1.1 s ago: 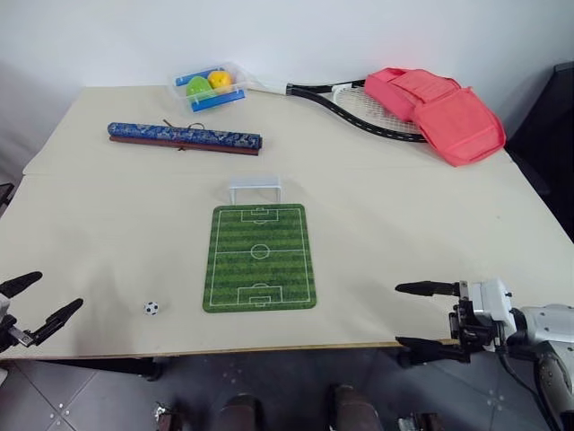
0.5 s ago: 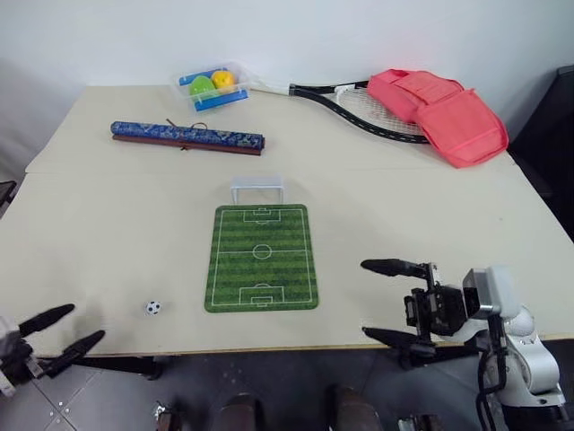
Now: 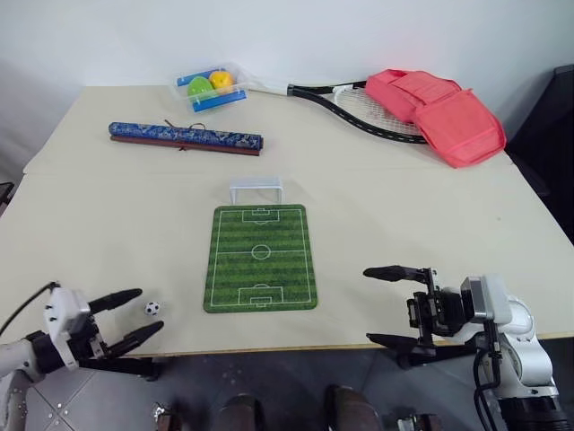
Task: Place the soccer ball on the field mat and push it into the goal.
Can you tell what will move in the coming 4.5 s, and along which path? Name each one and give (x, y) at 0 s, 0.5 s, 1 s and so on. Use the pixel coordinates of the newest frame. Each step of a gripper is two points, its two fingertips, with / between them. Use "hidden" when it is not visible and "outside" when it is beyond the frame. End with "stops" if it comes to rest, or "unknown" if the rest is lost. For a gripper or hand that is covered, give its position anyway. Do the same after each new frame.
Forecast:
small soccer ball: (152, 308) (161, 304) (191, 289) (273, 295) (269, 293) (267, 287) (266, 285) (266, 285) (266, 280) (267, 271)
left gripper: (142, 291)/(163, 323) (160, 291)/(172, 308) (196, 281)/(202, 294) (279, 287)/(280, 304) (275, 286)/(277, 301) (273, 276)/(275, 305) (237, 291)/(241, 323) (216, 320)/(219, 337) (264, 300)/(266, 305) (277, 276)/(279, 280)
right gripper: (363, 273)/(366, 336) (366, 276)/(369, 336) (371, 281)/(372, 339) (390, 285)/(388, 339) (389, 286)/(386, 342) (385, 288)/(381, 344) (389, 283)/(384, 338) (403, 274)/(397, 326) (411, 286)/(404, 340) (414, 303)/(405, 361)

